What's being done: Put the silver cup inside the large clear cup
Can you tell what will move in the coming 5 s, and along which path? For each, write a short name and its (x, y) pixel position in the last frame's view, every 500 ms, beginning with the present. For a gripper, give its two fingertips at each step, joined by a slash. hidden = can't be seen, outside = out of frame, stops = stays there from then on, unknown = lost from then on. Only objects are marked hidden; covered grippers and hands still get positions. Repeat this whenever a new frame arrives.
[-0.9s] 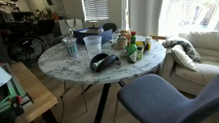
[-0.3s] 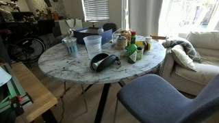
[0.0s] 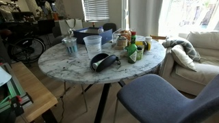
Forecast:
silver cup with blue stripes: (70, 45) (70, 45) (70, 45) (70, 45) (70, 45) (70, 46) (69, 46) (71, 40) (72, 35) (94, 15) (100, 14)
gripper: (55, 12)/(47, 14) (59, 20)/(50, 21) (71, 22)/(63, 23) (76, 29)/(69, 28) (75, 35)/(68, 34) (72, 43)/(68, 41) (69, 43)/(69, 43) (71, 37)/(70, 37) (71, 33)/(71, 32) (92, 9)/(92, 9) (98, 8)/(98, 8)

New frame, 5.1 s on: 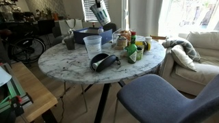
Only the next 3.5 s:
silver cup with blue stripes: (101, 14) (100, 16) (92, 21) (91, 23) (90, 25) (90, 27) (90, 31) (91, 34)
gripper: (99, 8)/(98, 8) (98, 9)/(98, 9) (90, 14)/(90, 14) (85, 17)/(85, 17) (86, 18)/(85, 18) (88, 22)/(88, 22) (88, 28)/(88, 28) (89, 30)/(89, 29)

